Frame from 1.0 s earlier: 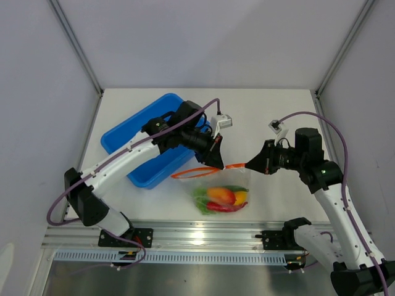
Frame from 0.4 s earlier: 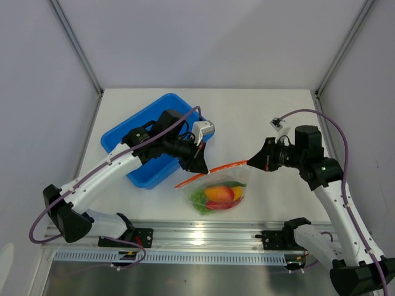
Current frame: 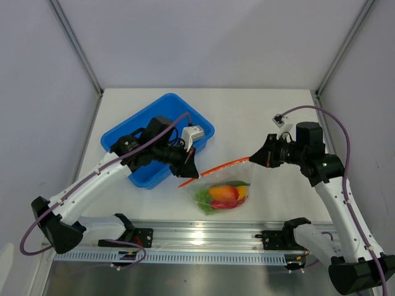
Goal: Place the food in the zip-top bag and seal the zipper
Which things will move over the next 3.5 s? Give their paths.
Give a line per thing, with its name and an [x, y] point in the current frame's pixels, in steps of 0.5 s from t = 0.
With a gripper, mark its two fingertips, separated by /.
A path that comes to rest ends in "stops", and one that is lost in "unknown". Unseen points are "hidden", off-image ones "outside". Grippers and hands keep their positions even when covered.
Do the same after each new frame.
clear zip-top bag with orange zipper and toy food: [221, 185] [222, 184] [222, 184] [225, 180] [229, 175] [248, 161] [256, 156] [259, 155]
robot's left gripper: [198, 175]/[198, 175] [189, 179]/[189, 179] [184, 182]/[184, 182] [177, 179]/[186, 189] [172, 150]/[190, 162] [170, 159]/[188, 169] [173, 163]/[190, 171] [172, 150]/[189, 153]
robot's right gripper: [250, 158]/[250, 158] [251, 157]/[251, 157] [251, 157]/[251, 157] [251, 157]/[251, 157] [262, 150]/[262, 150] [286, 143]/[286, 143] [290, 140]/[291, 141] [268, 127]/[288, 136]

